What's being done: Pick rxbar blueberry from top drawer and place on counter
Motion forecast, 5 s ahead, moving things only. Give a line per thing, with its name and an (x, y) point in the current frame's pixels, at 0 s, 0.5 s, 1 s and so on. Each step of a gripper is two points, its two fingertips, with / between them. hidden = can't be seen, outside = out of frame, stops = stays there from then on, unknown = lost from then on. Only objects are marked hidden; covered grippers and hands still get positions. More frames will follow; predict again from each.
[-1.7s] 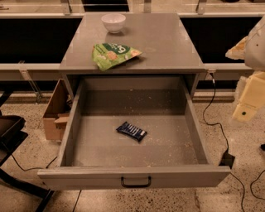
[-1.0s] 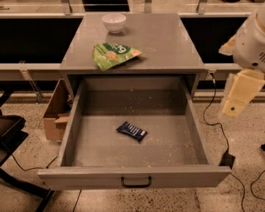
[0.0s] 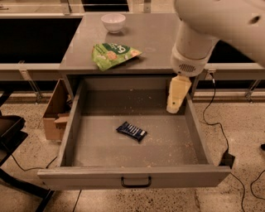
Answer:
robot gripper with yellow fingers: (171, 112)/(176, 63) (162, 120)/(168, 73) (152, 124)/(160, 80) (143, 127)/(152, 86) (138, 132)/(146, 93) (134, 138)/(142, 100) (130, 141)/(137, 105) (125, 142)/(132, 108) (128, 148)/(134, 116) (132, 141)/(136, 125) (134, 139)/(136, 128)

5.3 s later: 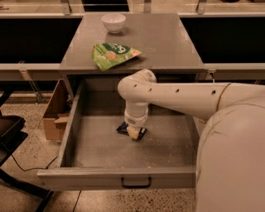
dark blue rxbar blueberry: (132, 131) (142, 120) (154, 108) (163, 94) (173, 67) (183, 44) (183, 41) (175, 41) (166, 38) (158, 33) (157, 37)
robot gripper with yellow fingers: (134, 139)/(136, 128) (145, 128)/(149, 118) (159, 116)/(163, 106) (168, 102)/(172, 93) (175, 74)/(182, 66) (182, 51)/(192, 43) (181, 49)/(192, 43) (172, 48)/(185, 42) (163, 45)/(175, 40) (154, 40)/(167, 35) (153, 44)/(164, 39)

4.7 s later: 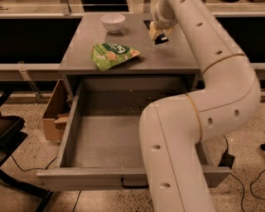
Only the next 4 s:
dark blue rxbar blueberry: (156, 32) (157, 39) (157, 42) (155, 43) (154, 47) stops
robot gripper with yellow fingers: (152, 39)/(165, 34) (153, 46)/(164, 41) (153, 49)/(164, 43) (152, 49)/(164, 44) (148, 51)/(164, 46) (141, 50)/(172, 47) (156, 43)/(197, 44) (173, 37)/(219, 41) outside

